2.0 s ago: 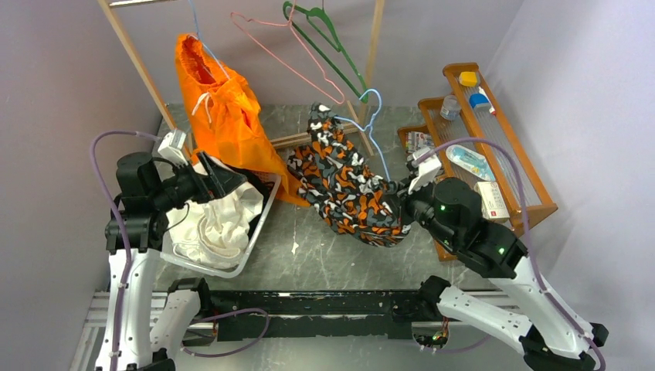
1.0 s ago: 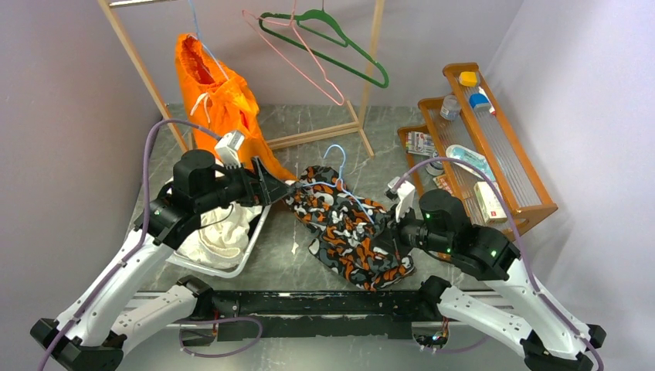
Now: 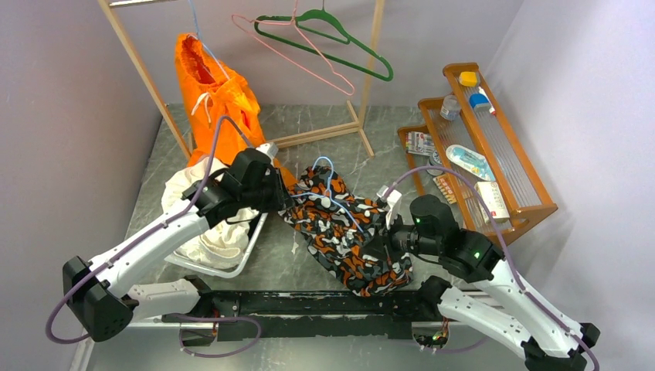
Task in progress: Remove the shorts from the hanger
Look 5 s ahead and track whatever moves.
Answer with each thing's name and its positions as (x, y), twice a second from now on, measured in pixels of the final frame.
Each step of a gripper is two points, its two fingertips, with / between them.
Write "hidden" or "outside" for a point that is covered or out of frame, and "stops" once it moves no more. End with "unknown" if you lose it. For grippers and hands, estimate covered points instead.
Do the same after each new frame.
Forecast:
light blue wire hanger: (327, 204) (325, 212) (325, 222) (327, 221) (327, 216) (320, 217) (322, 219) (341, 198) (336, 199) (333, 201) (331, 200)
robot's left gripper: (289, 203)/(293, 202) (290, 205)/(291, 205) (291, 216)/(292, 216) (292, 217)/(293, 217) (290, 217)/(291, 217) (272, 198)/(273, 198) (269, 206)/(270, 206) (280, 209)/(293, 208) (301, 208)/(321, 205) (331, 203)/(347, 194) (339, 196)/(341, 193)
robot's right gripper: (361, 248)/(361, 248) (350, 251)/(357, 243) (335, 256)/(347, 248) (328, 239)/(342, 230) (335, 227)/(335, 227) (340, 237)/(341, 236) (350, 237)/(350, 237) (355, 209)/(356, 209) (346, 211)/(346, 211) (342, 213)/(343, 212) (340, 212)/(341, 211)

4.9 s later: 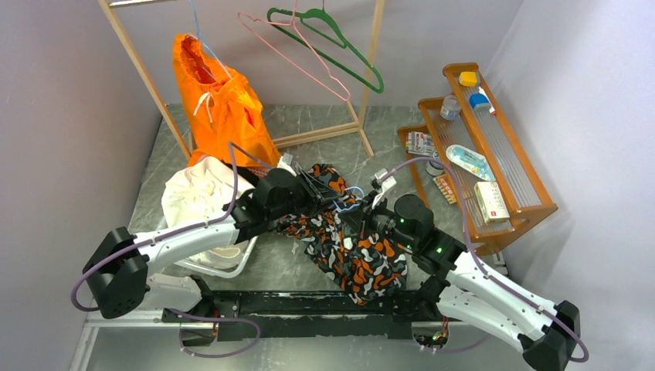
light blue wire hanger: (331, 200) (332, 198) (330, 190) (327, 178) (324, 168) (319, 166) (320, 169) (316, 161) (322, 158) (334, 148) (336, 142)
robot's left gripper: (338, 198)/(341, 194) (343, 195)/(344, 195) (339, 187)/(339, 186) (331, 155)/(331, 155) (333, 153)/(334, 152) (326, 149)/(326, 149) (324, 148)/(325, 147) (319, 140)/(319, 139) (319, 133)/(319, 131) (334, 148)/(333, 134) (308, 164)/(315, 154)
robot's right gripper: (340, 213)/(340, 213) (338, 218)/(346, 213) (354, 238)/(360, 237) (375, 239)/(375, 239) (379, 232)/(379, 232) (360, 217)/(371, 219) (358, 217)/(370, 210) (350, 223)/(360, 214) (359, 215)/(359, 215) (368, 209)/(368, 209) (364, 207)/(364, 207)

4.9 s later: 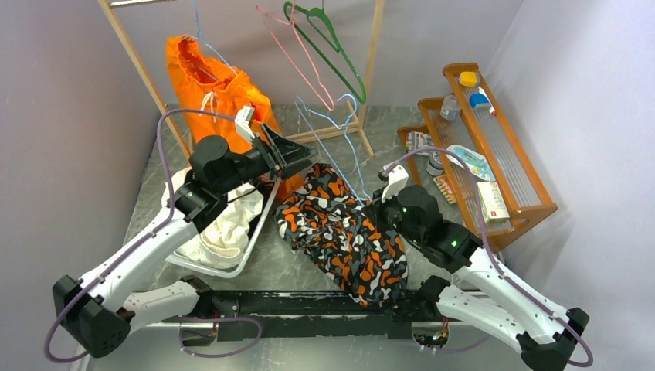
light blue wire hanger: (338, 142) (318, 135) (302, 109) (285, 81) (272, 50) (263, 46) (256, 46) (258, 45) (259, 36) (258, 40) (258, 43)
robot's left gripper: (311, 162)/(317, 152) (288, 183)/(301, 176) (271, 184)/(290, 177) (255, 196)/(274, 186) (255, 197)/(275, 186) (259, 198)/(279, 187) stops
robot's right gripper: (365, 207)/(365, 207) (353, 199)/(353, 199) (339, 179)/(339, 179) (317, 147)/(317, 147) (298, 114)/(298, 114) (290, 106)/(290, 106) (283, 110)/(284, 110) (285, 108)/(285, 108) (284, 98)/(284, 98) (284, 106)/(284, 106) (285, 109)/(285, 109)

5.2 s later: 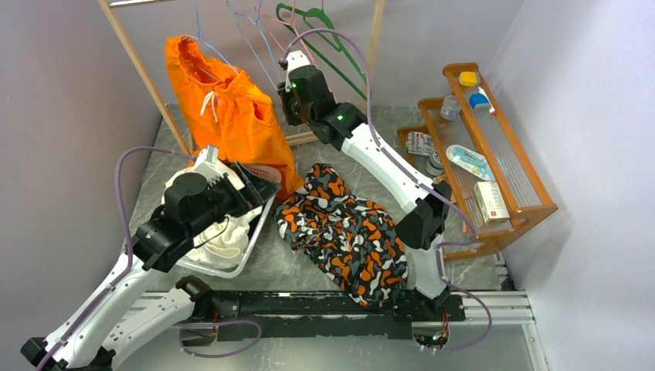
light blue wire hanger: (259, 47) (269, 55) stops
robot's left gripper: (261, 195)/(279, 185) (265, 196)/(284, 187) (280, 202)/(299, 193) (308, 230)/(328, 226) (318, 268)/(339, 254) (318, 270)/(333, 245) (325, 261)/(339, 236) (324, 253)/(336, 243) (330, 245)/(331, 245) (326, 243)/(328, 243) (326, 237)/(330, 237)
robot's right gripper: (285, 109)/(290, 107) (305, 130)/(325, 123) (348, 218)/(369, 216) (364, 234)/(364, 234) (347, 260)/(347, 260) (343, 268)/(343, 268) (342, 278)/(342, 278) (341, 275)/(343, 273) (347, 241)/(356, 239) (363, 219)/(384, 223) (355, 235)/(356, 235)

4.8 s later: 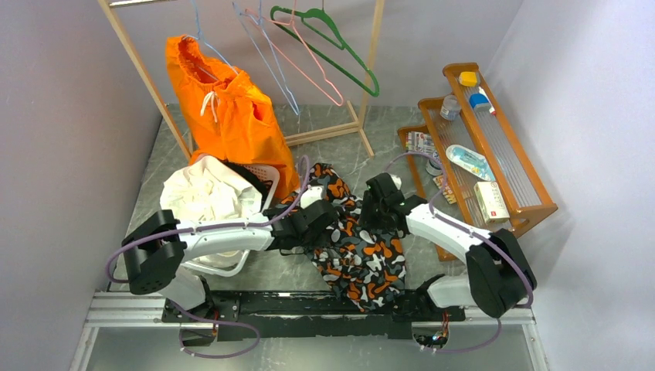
camouflage shorts: (343, 239) (340, 251) (338, 252) (337, 249) (336, 246) (319, 238) (275, 216) (236, 193) (209, 190) (220, 202) (224, 205)
robot's left gripper: (325, 241)/(326, 241) (326, 231)/(337, 231) (321, 241)/(350, 241) (324, 242)/(337, 243) (331, 245)/(332, 245) (307, 216)/(309, 216) (242, 190)/(244, 189) (182, 154)/(183, 153) (139, 150)/(141, 149) (200, 192)/(201, 192) (218, 209)/(221, 207)
robot's right gripper: (361, 222)/(376, 225) (345, 250)/(346, 250) (345, 253)/(346, 253) (357, 247)/(361, 249) (376, 219)/(389, 226) (376, 221)/(388, 228) (369, 221)/(381, 227) (365, 221)/(377, 228) (362, 222)/(374, 228) stops

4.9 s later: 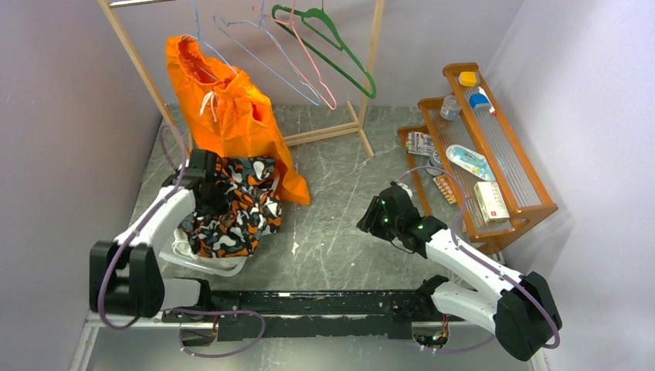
camouflage shorts: (224, 205) (225, 206) (221, 211) (213, 218) stops
robot's left gripper: (219, 210)/(221, 208) (191, 175)/(212, 156) (228, 196)/(239, 185) (217, 207)/(231, 190) (193, 199)/(214, 178) (190, 200)/(214, 182) (189, 204)/(214, 187) (187, 208)/(213, 192) stops
robot's right gripper: (359, 225)/(370, 229) (354, 220)/(366, 224) (348, 210)/(360, 213) (311, 163)/(323, 156) (269, 126)/(283, 116) (238, 103)/(254, 88) (237, 108)/(245, 100) (245, 98)/(245, 98) (254, 87)/(254, 87) (234, 98)/(245, 89) (224, 103)/(247, 85)

